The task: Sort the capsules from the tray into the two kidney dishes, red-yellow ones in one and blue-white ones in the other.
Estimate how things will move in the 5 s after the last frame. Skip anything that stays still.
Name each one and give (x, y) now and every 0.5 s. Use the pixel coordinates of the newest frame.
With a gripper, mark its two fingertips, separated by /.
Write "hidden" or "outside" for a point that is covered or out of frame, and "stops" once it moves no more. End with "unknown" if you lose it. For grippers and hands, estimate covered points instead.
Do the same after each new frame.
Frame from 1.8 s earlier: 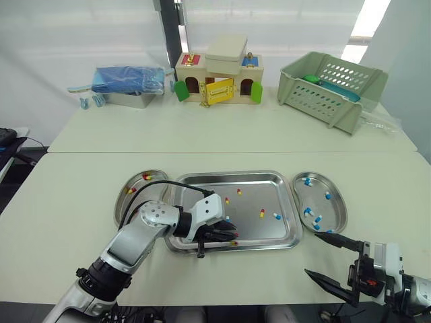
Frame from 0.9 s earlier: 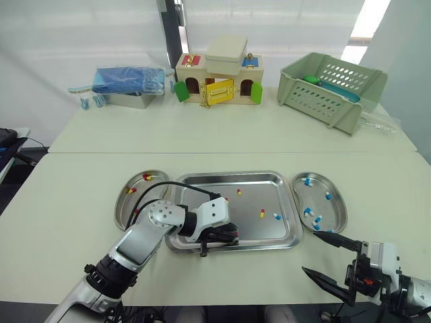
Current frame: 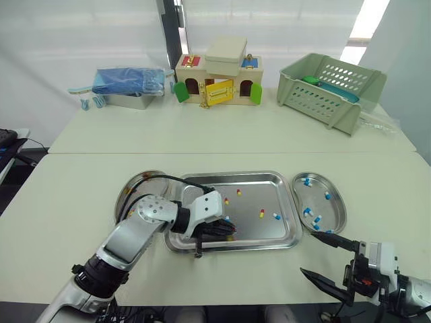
red-yellow capsule: (230, 238) hidden hidden (138, 211) (141, 211) stops
left gripper: (236, 227)/(235, 232) (187, 201)/(187, 205) (139, 192)/(140, 195) (130, 196)/(139, 201) (90, 191)/(111, 199) (51, 189)/(82, 201) (26, 201)/(61, 212) (59, 206)/(90, 221) (122, 227)/(148, 253) (149, 249)/(178, 281) (151, 253)/(182, 285)
right gripper: (310, 233)/(300, 268) (301, 241)/(297, 284) (297, 233)/(294, 273) (296, 231)/(291, 271) (328, 214)/(319, 245) (359, 199)/(346, 223) (380, 197)/(364, 216) (373, 191)/(360, 211) (335, 182)/(330, 209) (259, 192)/(259, 224) (225, 203)/(225, 231)

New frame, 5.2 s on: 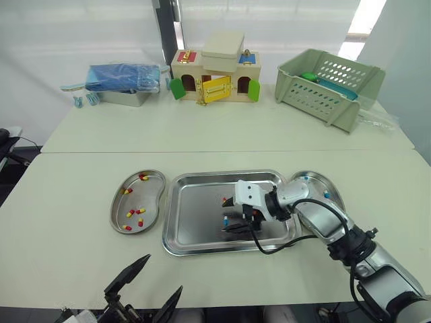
blue-white capsule: (226, 221) (222, 219) (219, 216) (215, 216) (212, 222) (209, 221) (230, 216) (286, 209) (329, 212) (335, 217) (332, 217)
left gripper: (151, 254)/(182, 285) (152, 253)/(183, 284) (153, 251)/(184, 282) (154, 249)/(184, 280) (154, 249)/(184, 279) (153, 248)/(184, 279) (161, 247)/(188, 280) (178, 244)/(198, 286) (182, 242)/(199, 287) (154, 231)/(175, 268) (57, 206)/(86, 225)
right gripper: (222, 205)/(222, 230) (220, 206)/(220, 228) (218, 208)/(219, 226) (215, 209)/(216, 225) (210, 210)/(211, 226) (209, 213)/(210, 224) (231, 213)/(232, 218) (287, 207)/(287, 211) (331, 207)/(328, 215) (343, 200)/(334, 223) (367, 198)/(355, 220)

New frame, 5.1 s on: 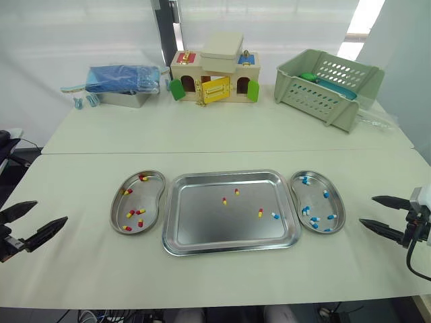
red-yellow capsule: (224, 201) (225, 201) (225, 201) (225, 201) (226, 201) (226, 201) (227, 201) (227, 201) (213, 184) (135, 187) (133, 187)
left gripper: (38, 201)/(68, 217) (57, 198)/(83, 216) (145, 188)/(159, 214) (185, 187)/(194, 213) (209, 189)/(215, 213) (228, 191)/(232, 212) (229, 193)/(232, 209) (229, 196)/(231, 206) (213, 180)/(215, 188) (132, 178)/(138, 182) (131, 184)/(139, 186)
right gripper: (372, 198)/(359, 219) (366, 207)/(354, 231) (321, 226)/(310, 258) (307, 234)/(294, 267) (303, 237)/(288, 270) (299, 240)/(282, 273) (297, 240)/(281, 274) (296, 240)/(279, 274) (294, 238)/(277, 273) (290, 228)/(279, 263) (290, 233)/(280, 269)

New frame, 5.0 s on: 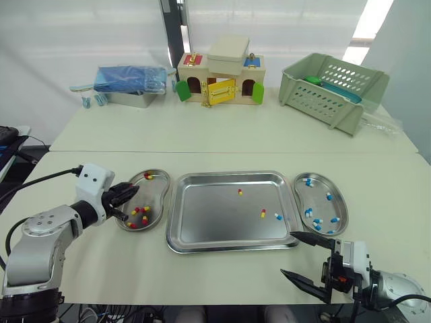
left gripper: (131, 184)/(139, 186) (107, 180)/(125, 188) (82, 176)/(110, 190) (30, 196)/(64, 206) (56, 197)/(86, 211) (135, 187)/(154, 208) (201, 179)/(211, 205) (219, 182)/(226, 201) (236, 185)/(241, 198) (240, 189)/(244, 197) (206, 174)/(209, 180)
right gripper: (290, 233)/(280, 269) (317, 216)/(305, 248) (344, 200)/(331, 226) (369, 193)/(353, 213) (360, 201)/(343, 222) (328, 220)/(313, 248) (302, 236)/(287, 268) (301, 240)/(283, 270) (299, 243)/(279, 271) (297, 244)/(277, 273) (294, 241)/(277, 275)

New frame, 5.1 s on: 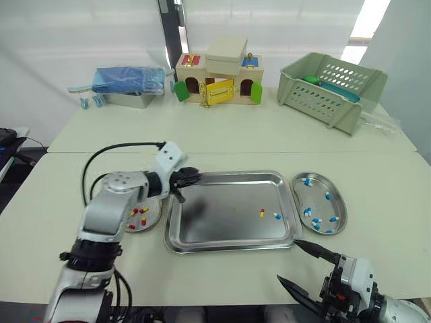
left gripper: (198, 170)/(201, 176) (147, 186)/(154, 188) (139, 185)/(161, 196) (98, 190)/(125, 204) (50, 205)/(83, 217) (30, 214)/(65, 226) (115, 227)/(140, 250) (161, 246)/(183, 281) (173, 254)/(196, 294) (174, 256)/(197, 297) (172, 257)/(195, 298)
right gripper: (293, 240)/(277, 275) (288, 229)/(279, 267) (291, 232)/(282, 268) (328, 210)/(317, 240) (363, 198)/(348, 220) (388, 190)/(369, 206) (364, 189)/(352, 212) (312, 192)/(303, 218) (270, 196)/(261, 222) (263, 202)/(256, 222) (261, 208)/(257, 217)

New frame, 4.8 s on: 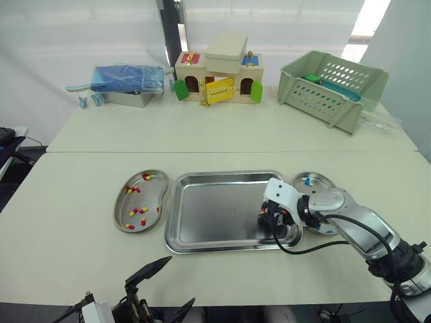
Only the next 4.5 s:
red-yellow capsule: (263, 211) (263, 212) (261, 214) (256, 213) (259, 213) (260, 213) (260, 213) (260, 213) (268, 205) (276, 198)
left gripper: (172, 256)/(195, 297) (173, 255)/(195, 298) (182, 248)/(201, 293) (186, 249)/(202, 295) (177, 253)/(197, 296) (173, 254)/(195, 296) (173, 254)/(195, 295) (174, 251)/(196, 292) (175, 242)/(196, 281) (175, 232)/(195, 270)
right gripper: (261, 207)/(257, 217) (267, 206)/(263, 215) (289, 198)/(285, 207) (284, 193)/(280, 207) (267, 199)/(263, 218) (260, 201)/(255, 223) (258, 209)/(256, 217) (258, 209)/(256, 218) (266, 201)/(264, 210) (274, 193)/(272, 202)

